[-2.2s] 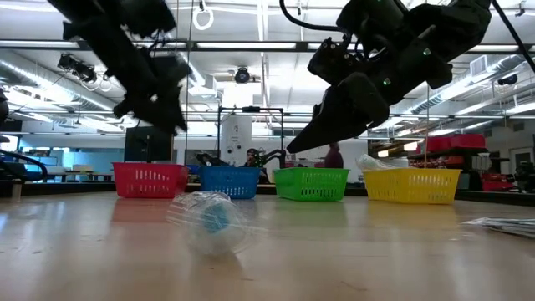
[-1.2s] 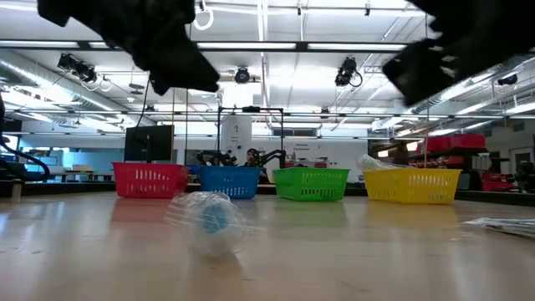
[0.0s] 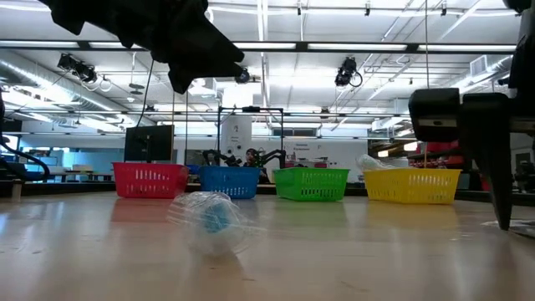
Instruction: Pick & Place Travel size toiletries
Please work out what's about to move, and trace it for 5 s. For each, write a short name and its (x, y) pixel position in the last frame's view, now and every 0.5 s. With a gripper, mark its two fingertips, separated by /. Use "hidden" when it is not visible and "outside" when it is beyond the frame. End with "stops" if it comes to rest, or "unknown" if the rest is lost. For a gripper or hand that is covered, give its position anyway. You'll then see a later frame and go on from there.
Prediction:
flat silver sachet: (520, 227) (442, 186) (363, 140) (294, 94) (294, 100) (293, 106) (292, 108) (290, 103) stops
robot's left gripper: (242, 71)/(244, 58) (242, 72)/(243, 58) (241, 70)/(242, 54) (251, 85)/(256, 69) (257, 105)/(267, 86) (269, 107)/(278, 87) (270, 106)/(278, 89) (276, 100)/(283, 83) (276, 104)/(281, 95) stops
robot's right gripper: outside/(497, 240) outside/(505, 244) (339, 137)/(334, 133) (286, 95)/(287, 92) (288, 108)/(288, 105) (287, 113)/(288, 110) (284, 107)/(285, 105) (279, 98)/(279, 95) stops

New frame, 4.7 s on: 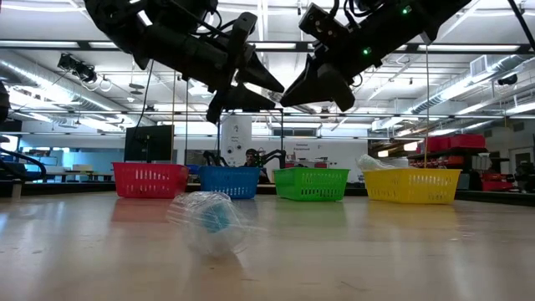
flat silver sachet: (290, 101) (290, 101) (260, 132) (235, 153) (217, 161) hidden hidden hidden hidden hidden hidden
blue and white toothbrush in clear wrapper: (212, 221) (212, 221) (212, 221) (212, 221) (212, 221) (212, 221) (212, 221) (217, 221) (255, 217) (309, 197) (334, 166)
robot's left gripper: (275, 106)/(283, 91) (278, 101)/(281, 95) (263, 122)/(267, 118) (226, 153)/(231, 152) (223, 159)/(230, 157) (230, 160)/(242, 156) (242, 136)/(232, 130) (217, 210)/(180, 221) (201, 224)/(176, 228) (213, 218)/(210, 219) (261, 179)/(261, 180)
robot's right gripper: (283, 102)/(284, 99) (282, 101)/(282, 97) (285, 103)/(286, 98) (311, 137)/(313, 133) (303, 131)/(305, 130) (297, 116)/(297, 121) (300, 113)/(301, 122) (295, 105)/(296, 116) (294, 104)/(296, 115) (294, 105)/(296, 116) (324, 125)/(321, 136)

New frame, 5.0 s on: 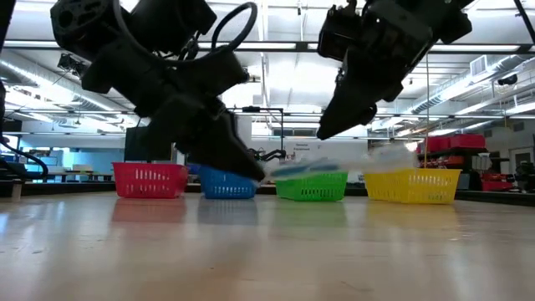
blue and white toothbrush in clear wrapper: (334, 166) (348, 142) (356, 127) (361, 131) (367, 134) (371, 112) (376, 123) (384, 151) (386, 165) (380, 168) (380, 168)
robot's left gripper: (261, 179)/(261, 180) (280, 156)/(280, 157) (289, 139)/(289, 140) (289, 138)/(289, 139) (288, 139)/(289, 140) (285, 140)/(289, 142) (285, 141)/(290, 141) (285, 141)/(290, 141) (285, 140)/(290, 141) (283, 128)/(288, 126) (216, 53)/(217, 52)
robot's right gripper: (324, 125)/(321, 136) (338, 143)/(334, 149) (338, 145)/(335, 149) (346, 154)/(345, 155) (350, 156)/(349, 157) (364, 149)/(364, 149) (361, 135)/(363, 135) (371, 160)/(373, 160) (375, 172)/(379, 171) (368, 144)/(374, 144) (375, 71)/(375, 71)

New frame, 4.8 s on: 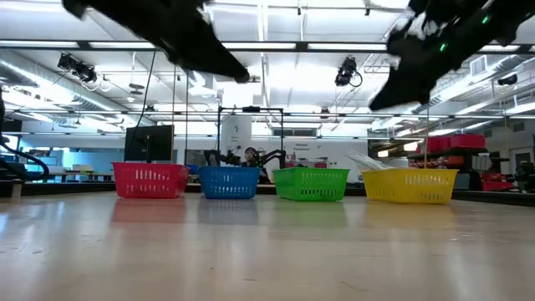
robot's left gripper: (249, 80)/(251, 79) (182, 46)/(182, 46) (147, 52)/(147, 52) (152, 70)/(152, 70) (156, 61)/(155, 60) stops
robot's right gripper: (370, 114)/(373, 116) (397, 49)/(396, 49) (456, 10)/(456, 10) (479, 3)/(479, 3) (483, 25)/(483, 25) (459, 52)/(459, 52) (454, 72)/(454, 72) stops

